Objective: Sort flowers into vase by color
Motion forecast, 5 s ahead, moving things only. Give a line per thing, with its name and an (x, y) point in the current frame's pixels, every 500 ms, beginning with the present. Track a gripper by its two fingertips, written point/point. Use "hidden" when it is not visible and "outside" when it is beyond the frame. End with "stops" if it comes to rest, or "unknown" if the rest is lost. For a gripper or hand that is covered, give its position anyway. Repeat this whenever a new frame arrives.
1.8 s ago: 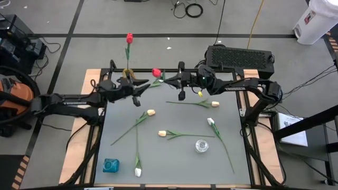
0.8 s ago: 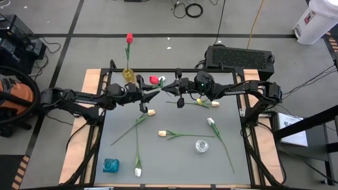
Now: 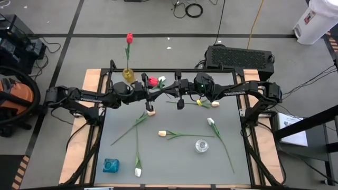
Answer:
red tulip: (160, 88) (160, 88) (158, 85) (151, 81) (137, 73) (118, 66) (115, 60) (120, 54) (121, 52) stops
robot's left gripper: (164, 85)/(165, 90) (165, 87)/(165, 87) (164, 86)/(164, 87) (156, 80)/(156, 80) (139, 71)/(139, 71) (120, 65)/(121, 65) (118, 59)/(118, 59) (122, 53)/(122, 53) (123, 50)/(124, 50) stops
robot's right gripper: (161, 90)/(161, 90) (161, 89)/(161, 89) (161, 91)/(161, 90) (165, 93)/(165, 89) (179, 90)/(180, 86) (199, 87)/(200, 84) (200, 90)/(201, 87) (199, 93)/(200, 89) stops

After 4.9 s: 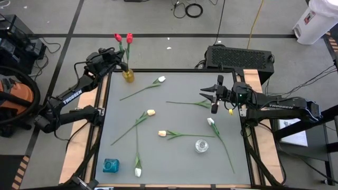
red tulip: (122, 51) (122, 52) (123, 53) (123, 55) (126, 58) (129, 60) stops
robot's left gripper: (124, 51)/(124, 51) (124, 51)/(125, 52) (123, 53)/(125, 53) (123, 54)/(125, 55) (121, 53)/(125, 56) (120, 58)/(124, 60) (123, 66)/(127, 69) (129, 77)/(132, 80) (135, 88)/(138, 92) (147, 92)/(149, 97) (153, 93)/(154, 97)

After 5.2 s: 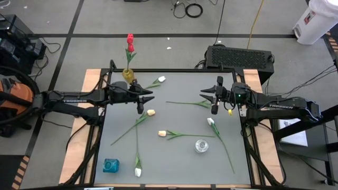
robot's left gripper: (153, 93)/(154, 97) (153, 93)/(154, 97) (153, 93)/(154, 97) (153, 93)/(154, 97) (153, 93)/(154, 97) (155, 95)/(156, 100) (162, 92)/(163, 97) (171, 89)/(172, 94) (181, 91)/(181, 97) (186, 85)/(187, 90) (192, 92)/(192, 96)
robot's right gripper: (200, 95)/(200, 91) (200, 95)/(200, 91) (200, 95)/(200, 91) (200, 95)/(200, 91) (200, 95)/(200, 91) (200, 95)/(200, 92) (201, 95)/(201, 91) (209, 95)/(209, 92) (212, 97)/(213, 94) stops

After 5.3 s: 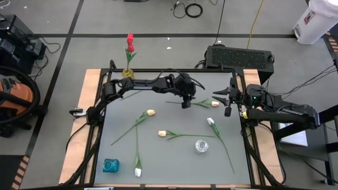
robot's left gripper: (194, 94)/(195, 98) (195, 96)/(195, 101) (196, 101)/(196, 105) (195, 101)/(195, 105) (194, 100)/(194, 105) (194, 100)/(194, 104) (193, 100)/(193, 104) (192, 101)/(193, 104) (192, 104)/(192, 104) (194, 104)/(194, 104) (194, 101)/(194, 101)

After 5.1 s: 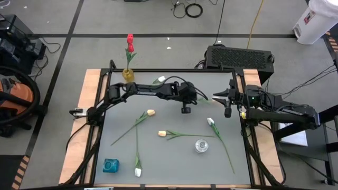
pale yellow tulip: (196, 100) (191, 91) (185, 81) (175, 72) (149, 66) (122, 59) (118, 72) (117, 85) (124, 95) (124, 103) (116, 118)
robot's left gripper: (193, 100)/(193, 100) (189, 92)/(189, 92) (181, 81)/(181, 81) (171, 73)/(171, 73) (150, 62)/(150, 62) (119, 62)/(119, 62) (104, 73)/(104, 73) (118, 88)/(118, 88) (123, 97)/(123, 97) (124, 104)/(124, 104) (120, 118)/(120, 118)

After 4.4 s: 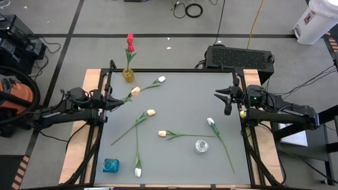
pale yellow tulip: (125, 100) (117, 115) (110, 130) (105, 140) (104, 145) (103, 150) (105, 154) (106, 155) (103, 156) (97, 159) (93, 162)
robot's left gripper: (125, 103)/(125, 103) (121, 115)/(121, 115) (111, 130)/(111, 130) (101, 136)/(101, 136) (102, 139)/(102, 139) (103, 147)/(103, 147) (106, 151)/(106, 151) (107, 152)/(107, 152) (104, 154)/(104, 154) (99, 155)/(99, 155) (93, 162)/(93, 162)

